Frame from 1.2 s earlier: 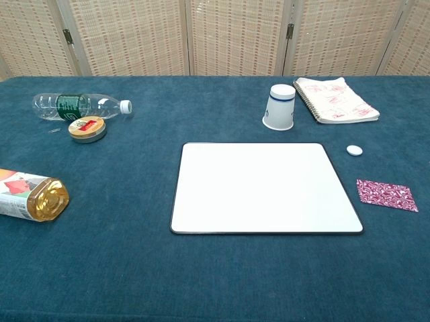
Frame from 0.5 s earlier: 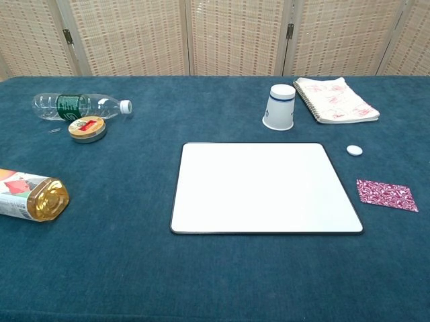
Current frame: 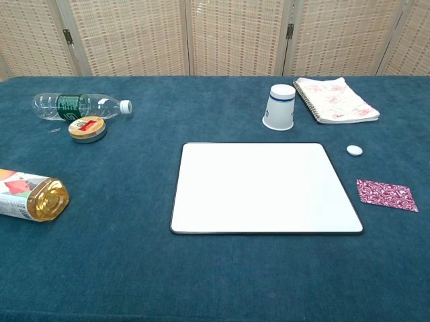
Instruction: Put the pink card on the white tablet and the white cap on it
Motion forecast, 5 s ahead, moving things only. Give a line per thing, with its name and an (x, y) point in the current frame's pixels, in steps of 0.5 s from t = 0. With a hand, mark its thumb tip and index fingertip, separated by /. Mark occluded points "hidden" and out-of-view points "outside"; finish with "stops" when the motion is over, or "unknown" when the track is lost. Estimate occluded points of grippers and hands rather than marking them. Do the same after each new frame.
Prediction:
pink patterned card: (387, 195) (387, 195) (387, 195) (387, 195) (387, 195) (386, 194) (381, 192) (359, 177) (326, 170) (300, 174) (300, 174)
robot hand: outside outside (415, 205)/(400, 166) (405, 207)/(390, 169) (395, 209)/(381, 175) (388, 210)/(376, 180) (385, 207)/(374, 179) (365, 191)/(353, 165) (332, 182)/(320, 147) (315, 177)/(300, 134) (357, 156)/(344, 128)

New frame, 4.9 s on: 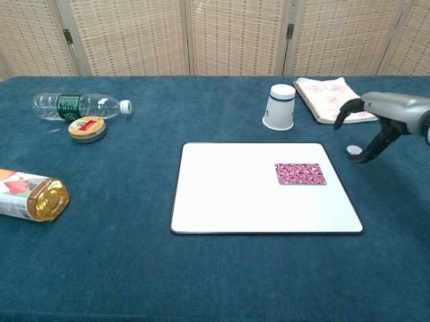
round white cap: (354, 150) (354, 150) (354, 150) (354, 150) (354, 151) (354, 151) (343, 150) (321, 156) (306, 165) stops
robot hand: (349, 158)/(335, 128) (371, 152)/(361, 130) (370, 153)/(362, 135) (363, 156)/(356, 140) (358, 158)/(353, 144) (353, 158)/(351, 146) (343, 156)/(341, 143) (321, 162)/(318, 149) (309, 170)/(302, 152) (315, 168)/(300, 139) (376, 140)/(360, 101)

